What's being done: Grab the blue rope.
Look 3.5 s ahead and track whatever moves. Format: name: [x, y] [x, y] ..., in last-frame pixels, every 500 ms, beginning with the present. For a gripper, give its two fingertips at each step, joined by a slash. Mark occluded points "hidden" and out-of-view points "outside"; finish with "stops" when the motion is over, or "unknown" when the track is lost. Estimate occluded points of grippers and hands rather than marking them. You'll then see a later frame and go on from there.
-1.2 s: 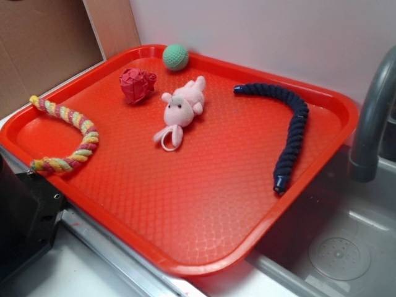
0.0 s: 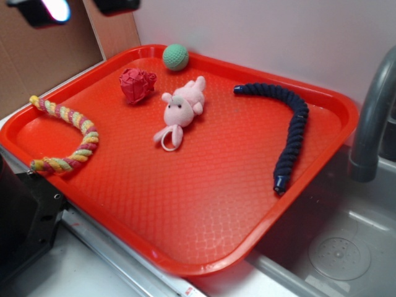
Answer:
blue rope: [297, 123] [297, 123] [297, 123] [297, 123] [297, 123] [254, 102] [184, 69] [127, 42]
robot's right gripper: [72, 24]/[127, 10] [163, 56]/[219, 37] [247, 90]/[302, 76] [269, 121]/[322, 114] [284, 125]/[331, 121] [285, 127]/[308, 125] [216, 44]/[237, 43] [124, 13]/[142, 13]

